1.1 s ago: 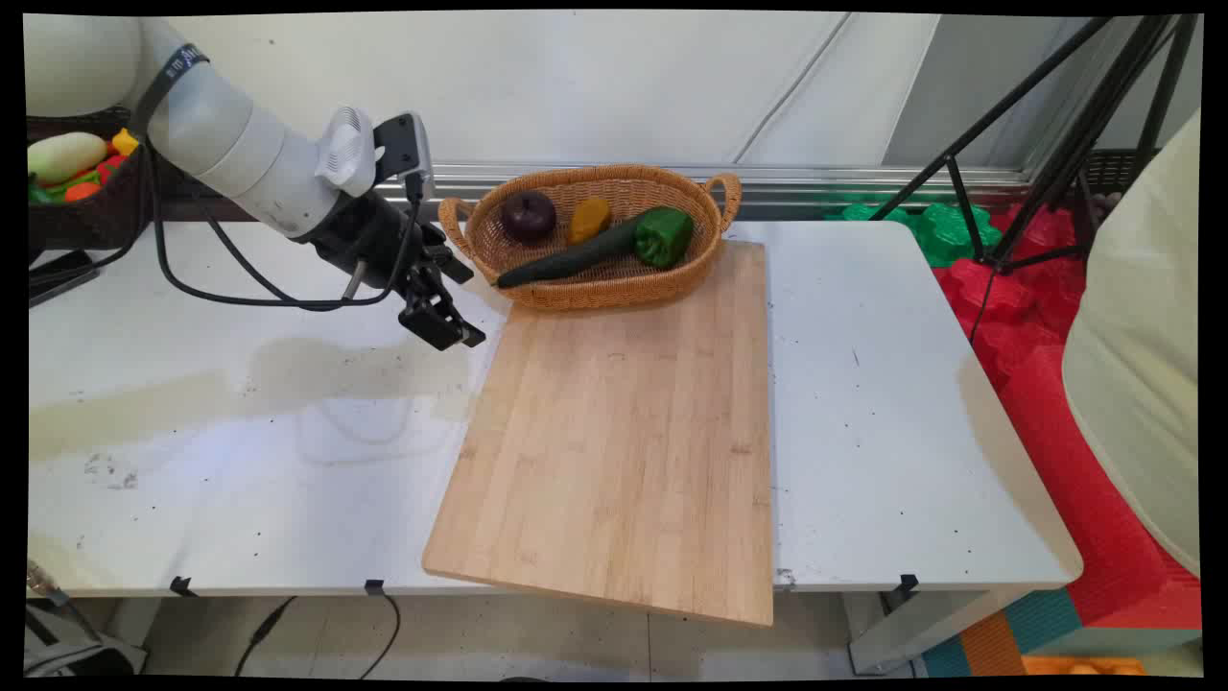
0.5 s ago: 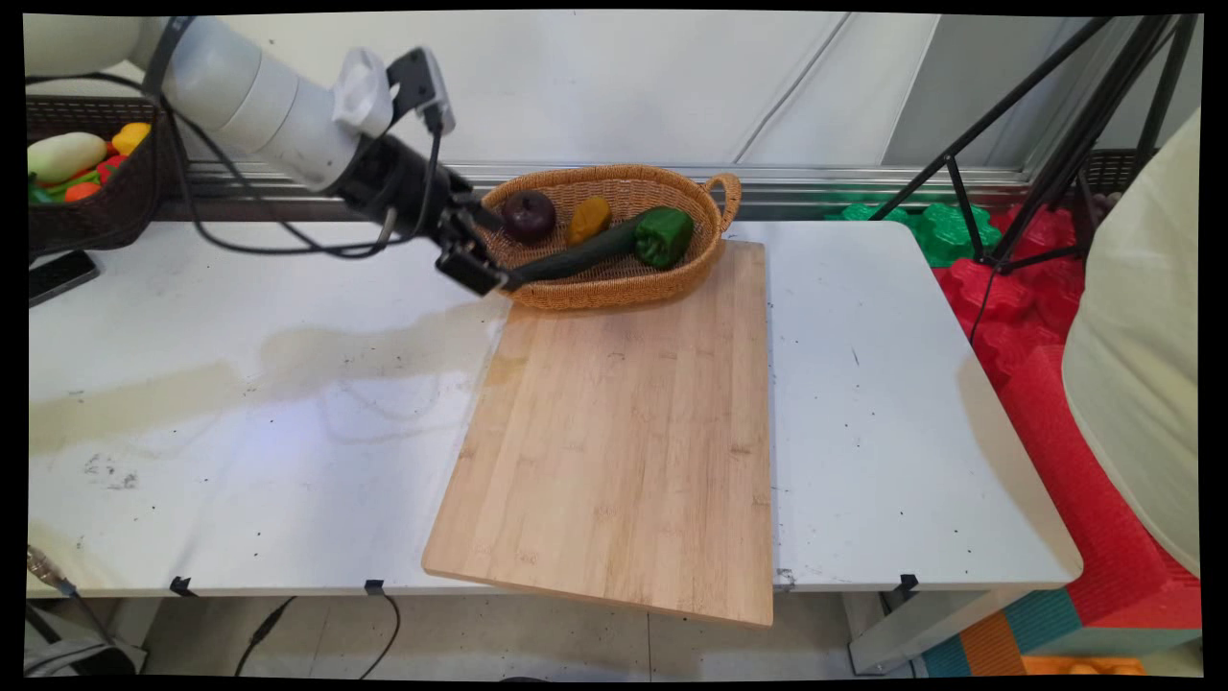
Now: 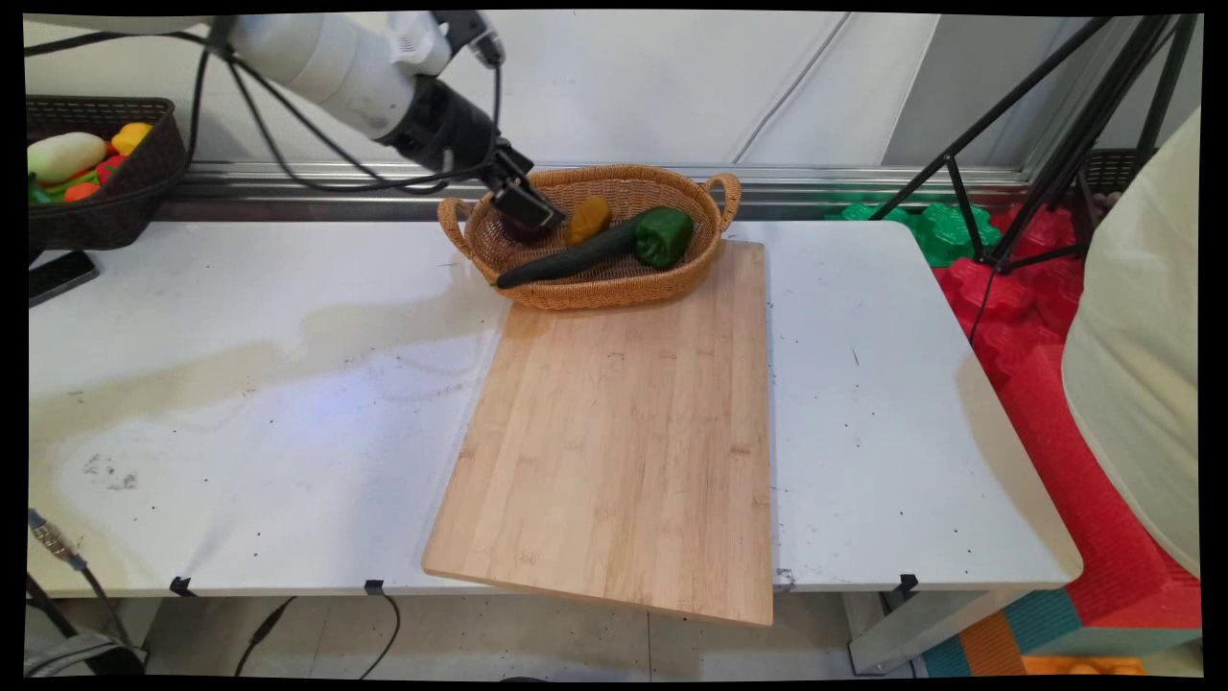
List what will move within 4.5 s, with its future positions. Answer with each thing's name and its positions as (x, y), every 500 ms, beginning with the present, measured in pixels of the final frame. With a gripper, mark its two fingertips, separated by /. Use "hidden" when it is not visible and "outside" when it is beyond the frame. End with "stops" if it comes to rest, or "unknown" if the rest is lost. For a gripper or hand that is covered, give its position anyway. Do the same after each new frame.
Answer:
dark green cucumber: (581, 253) (581, 253) (581, 253) (580, 253) (579, 240) (581, 227) (581, 255) (590, 320) (602, 376) (617, 418)
black robot gripper: (553, 225)/(535, 180) (584, 228)/(562, 202) (597, 249)/(574, 224) (596, 260)/(578, 237) (590, 245)/(578, 228) (589, 236)/(578, 217) (587, 270)/(578, 247) (597, 338)/(589, 314) (612, 395)/(604, 370) (625, 436)/(616, 411)

